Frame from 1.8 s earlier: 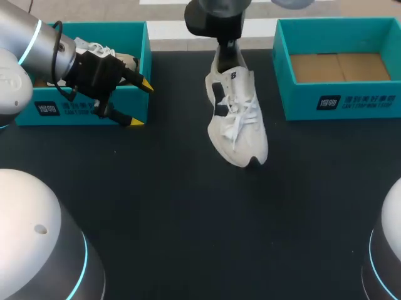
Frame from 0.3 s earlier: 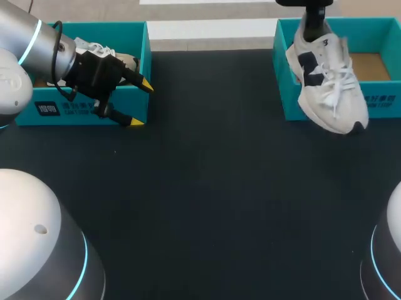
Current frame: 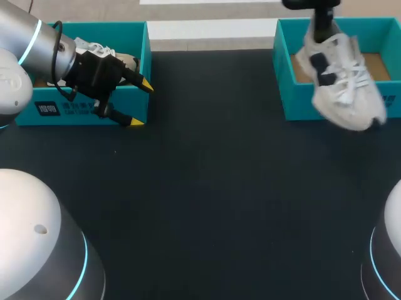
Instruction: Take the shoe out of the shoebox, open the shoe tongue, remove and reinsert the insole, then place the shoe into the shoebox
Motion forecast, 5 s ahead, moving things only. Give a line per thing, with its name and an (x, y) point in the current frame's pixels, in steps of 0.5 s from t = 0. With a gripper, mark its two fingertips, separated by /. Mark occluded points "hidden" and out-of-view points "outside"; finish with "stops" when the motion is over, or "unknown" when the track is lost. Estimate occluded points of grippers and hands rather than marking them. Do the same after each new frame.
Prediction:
white sneaker with black logo: (343, 78) (400, 51) (400, 52) (400, 52) (400, 55) (395, 49) (385, 40) (375, 30) (366, 25) (362, 37) (359, 50)
robot's right gripper: (322, 32)/(322, 29) (382, 19)/(381, 16) (383, 19)/(382, 16) outside outside outside outside outside outside outside outside

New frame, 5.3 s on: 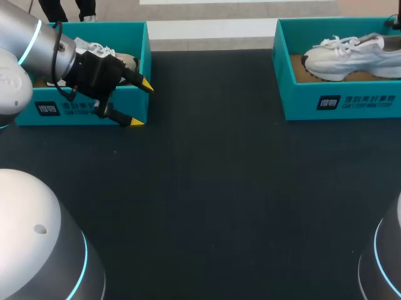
white sneaker with black logo: (358, 58) (355, 63) (354, 71) (354, 79) (355, 86) stops
robot's left gripper: (150, 95)/(142, 125) (150, 95)/(142, 125) (150, 95)/(142, 125) (150, 95)/(142, 125) (150, 95)/(142, 125) (150, 95)/(142, 125) (150, 95)/(142, 125) (146, 88)/(136, 118) (129, 75)/(108, 102) (133, 72)/(108, 94) (114, 65)/(86, 78)
robot's right gripper: outside outside outside outside outside (396, 81)/outside (386, 66)/outside stops

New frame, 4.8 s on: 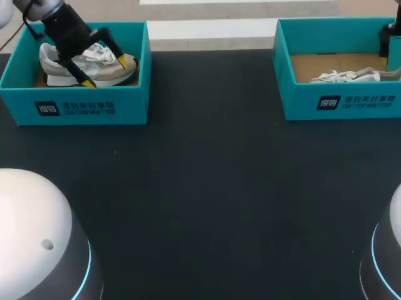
robot's left gripper: (123, 70)/(96, 88) (108, 63)/(80, 67) (101, 64)/(72, 63) (77, 51)/(49, 48) (64, 47)/(35, 42) (61, 43)/(33, 39) (52, 40)/(24, 37) (52, 47)/(25, 44) (56, 53)/(31, 52) (53, 57)/(31, 56) (50, 62)/(38, 61)

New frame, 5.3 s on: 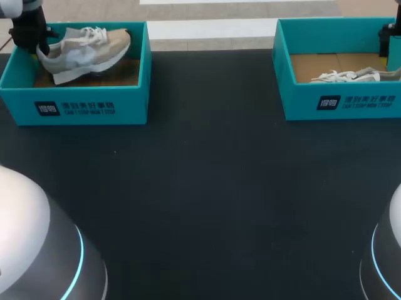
beige sneaker: (84, 53) (81, 46) (70, 25) (62, 9) (66, 11) (79, 23) (109, 55) (125, 73) (142, 93) (192, 129) (206, 151)
robot's left gripper: (44, 62)/(41, 62) (40, 51)/(37, 50) (26, 29)/(22, 28) (15, 13)/(11, 12) (19, 15)/(15, 14) (29, 27)/(24, 26) (53, 59)/(48, 57) (65, 70)/(60, 69) (81, 86)/(76, 85) (127, 123)/(121, 122) (147, 143)/(142, 142)

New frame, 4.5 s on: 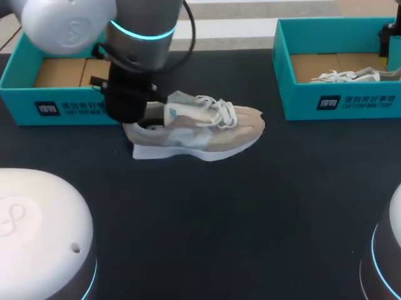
beige sneaker: (192, 129) (206, 151) (213, 171) (214, 180) stops
robot's left gripper: (127, 123)/(121, 122) (147, 143)/(142, 142) (157, 167)/(153, 166) (165, 180)/(153, 177) (184, 158)/(149, 156) (156, 144)/(119, 150) (140, 140)/(104, 154) (105, 135)/(74, 158) (100, 133)/(75, 162) (98, 148)/(82, 179) (91, 158)/(89, 187)

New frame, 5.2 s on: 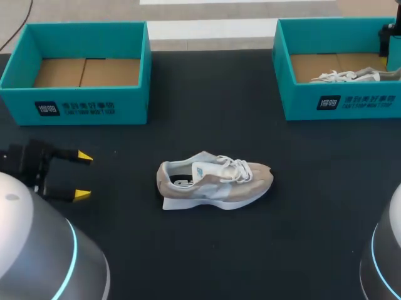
robot's left gripper: (92, 165)/(90, 194) (90, 165)/(86, 195) (95, 178)/(90, 205) (122, 177)/(120, 206) (148, 173)/(149, 202) (165, 173)/(165, 201) (171, 174)/(172, 202) (176, 178)/(178, 204) (176, 176)/(177, 201) stops
robot's right gripper: (387, 67)/outside (387, 67)/outside (387, 67)/outside (387, 67)/outside (387, 67)/outside (387, 67)/outside (387, 67)/outside (387, 67)/outside (387, 67)/outside (363, 73)/(397, 71) (302, 88)/(336, 85)

